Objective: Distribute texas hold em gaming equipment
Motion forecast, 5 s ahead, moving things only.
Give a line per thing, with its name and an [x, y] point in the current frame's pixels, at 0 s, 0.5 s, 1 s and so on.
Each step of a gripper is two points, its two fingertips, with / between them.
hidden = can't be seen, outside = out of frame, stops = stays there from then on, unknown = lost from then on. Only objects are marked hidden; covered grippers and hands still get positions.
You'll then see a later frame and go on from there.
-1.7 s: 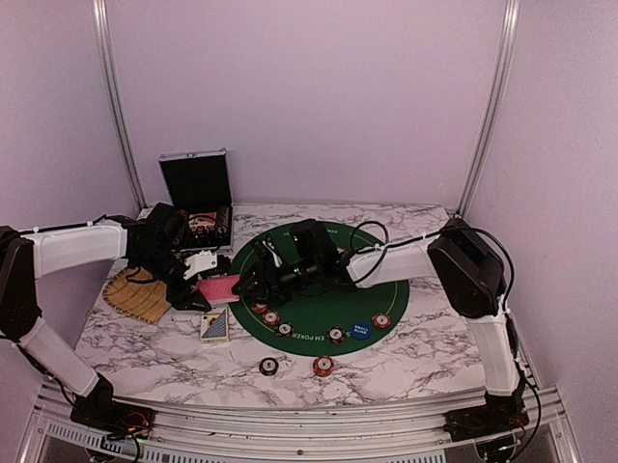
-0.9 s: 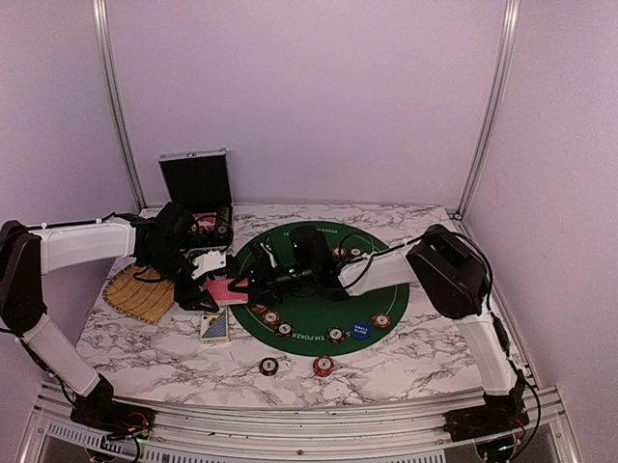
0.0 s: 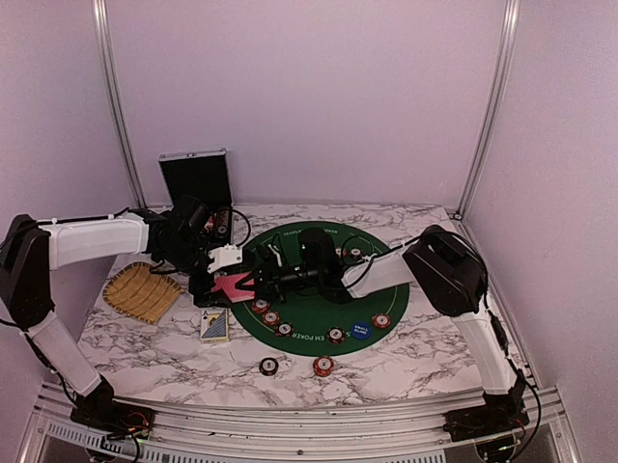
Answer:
red-backed card deck: [234, 287] [238, 287] [239, 287] [242, 285] [244, 285] [245, 285] [244, 284] [244, 284] [245, 282] stops
red-backed playing card: [234, 286] [238, 285] [239, 285] [242, 283] [244, 283] [245, 283] [245, 283] [245, 283] [246, 281] stops
robot's left gripper: [230, 272]/[231, 307] [236, 277]/[233, 307] [236, 279]/[235, 303] [241, 278]/[241, 301] [240, 278]/[240, 301] [239, 278]/[239, 301] [237, 278]/[237, 302] [236, 278]/[237, 301] [235, 277]/[236, 300] [236, 275]/[238, 298] [237, 273]/[240, 296]
robot's right gripper: [238, 286]/[240, 290] [238, 283]/[240, 287] [240, 284]/[241, 288] [239, 281]/[244, 292] [242, 282]/[248, 292] [245, 282]/[250, 290] [250, 280]/[258, 291] [252, 282]/[260, 291] [255, 276]/[263, 285] [247, 273]/[258, 287] [243, 277]/[254, 289]

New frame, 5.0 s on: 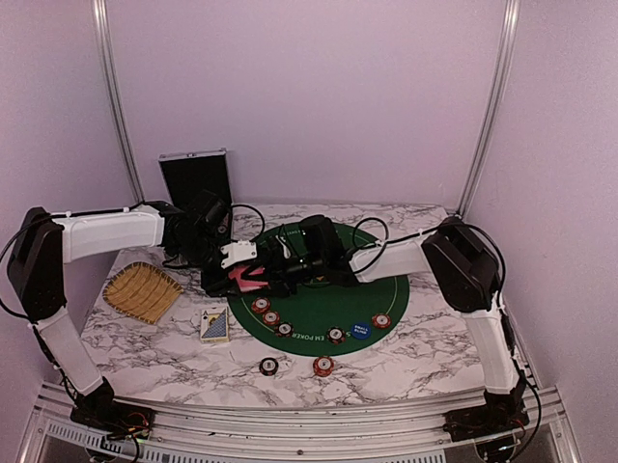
red-backed card deck: [246, 278] [245, 279] [245, 280] [244, 280] [243, 280] [240, 281] [236, 281] [231, 280] stops
red-backed playing card: [247, 277] [251, 277] [251, 278] [251, 277] [256, 273] [271, 264] [282, 255] [266, 255] [252, 258] [248, 265] [249, 267]
robot's left gripper: [237, 273]/[240, 296] [236, 273]/[239, 296] [235, 274]/[238, 297] [234, 274]/[237, 296] [233, 274]/[236, 297] [231, 275]/[233, 298] [226, 276]/[228, 299] [221, 275]/[224, 297] stops
robot's right gripper: [244, 277]/[254, 288] [251, 276]/[258, 285] [254, 278]/[260, 285] [261, 272]/[263, 274] [266, 276]/[266, 276] [288, 264]/[288, 264] [293, 253]/[294, 254] [278, 253]/[278, 253] [260, 261]/[260, 261] [261, 266]/[261, 266] [257, 259]/[269, 267]

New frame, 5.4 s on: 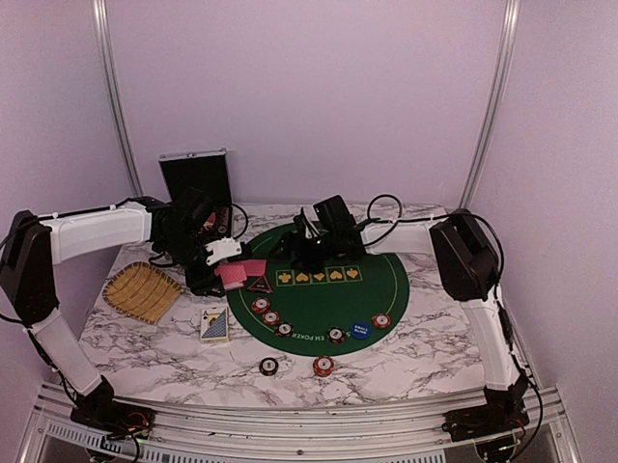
red-backed card deck: [230, 276] [236, 276] [243, 271] [248, 268] stops
red-backed playing card: [231, 274] [237, 274] [244, 269] [249, 266] [250, 268] [254, 269] stops
robot's left gripper: [218, 273]/[222, 294] [223, 272]/[228, 294] [236, 264]/[241, 286] stops
robot's right gripper: [271, 256]/[292, 267] [267, 256]/[284, 271] [257, 254]/[270, 271] [248, 262]/[260, 281] [238, 263]/[249, 281] [247, 267]/[255, 279] [257, 267]/[264, 278] [263, 262]/[268, 271] [270, 264]/[272, 267] stops

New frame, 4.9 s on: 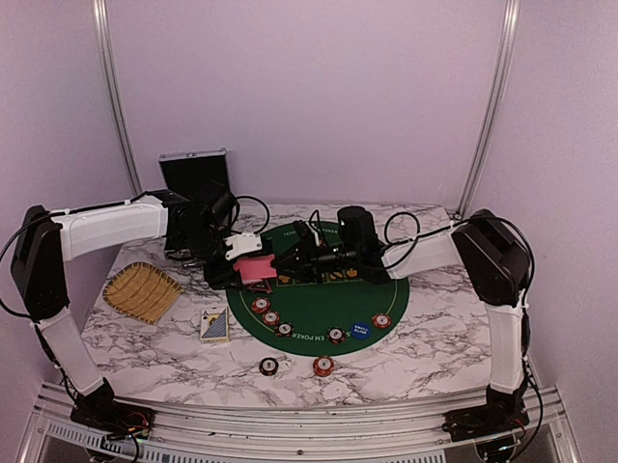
red-backed playing card: [257, 267] [257, 267] [258, 266] [287, 252] [324, 234] [336, 225] [335, 229] [334, 234] stops
robot's right gripper: [272, 265]/[275, 270] [271, 267]/[272, 271] [272, 269]/[272, 270] [290, 261]/[290, 261] [338, 236]/[338, 236] [347, 226]/[347, 226] [345, 234]/[345, 234] [344, 234]/[346, 237] [346, 228]/[359, 238] [320, 231]/[341, 246] [279, 258]/[297, 274]

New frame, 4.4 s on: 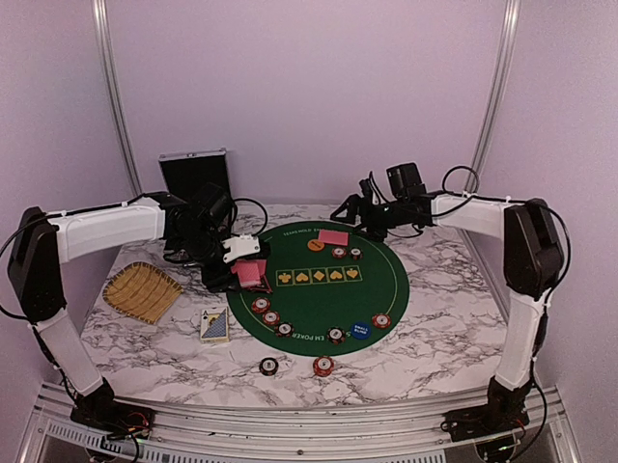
red-backed playing card: [246, 272] [248, 268] [249, 264] [249, 263] [250, 263] [252, 262] [254, 264] [258, 267] stops
robot's right gripper: [330, 219]/[351, 233] [285, 259]/[304, 274] [267, 271]/[283, 289] [264, 264]/[277, 283] [250, 263]/[263, 283] [238, 263]/[248, 283] [243, 266]/[252, 282] [253, 268]/[261, 281] [261, 262]/[266, 272] [269, 267]/[270, 270] [294, 262]/[294, 263]

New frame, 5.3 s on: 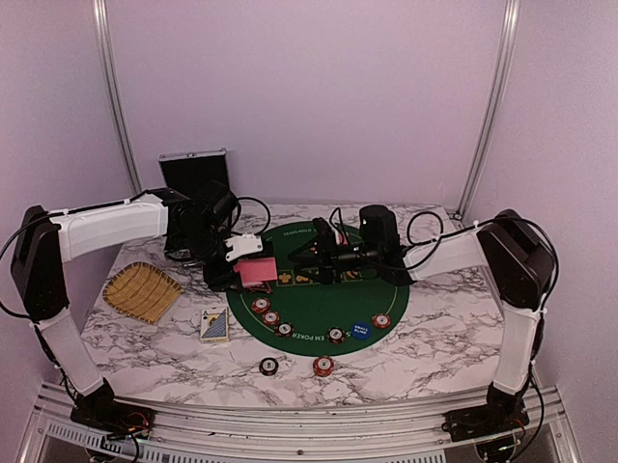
red-backed playing card: [258, 270] [258, 270] [263, 268] [297, 273] [330, 297] [342, 307] stops
robot's right gripper: [288, 258]/[293, 271] [268, 269]/[271, 276] [270, 271]/[270, 271] [311, 270]/[311, 270] [341, 297]/[341, 297] [352, 306]/[352, 306] [355, 305]/[360, 308] [353, 287]/[370, 294] [304, 257]/[320, 272] [270, 260]/[281, 279] [253, 263]/[262, 283]

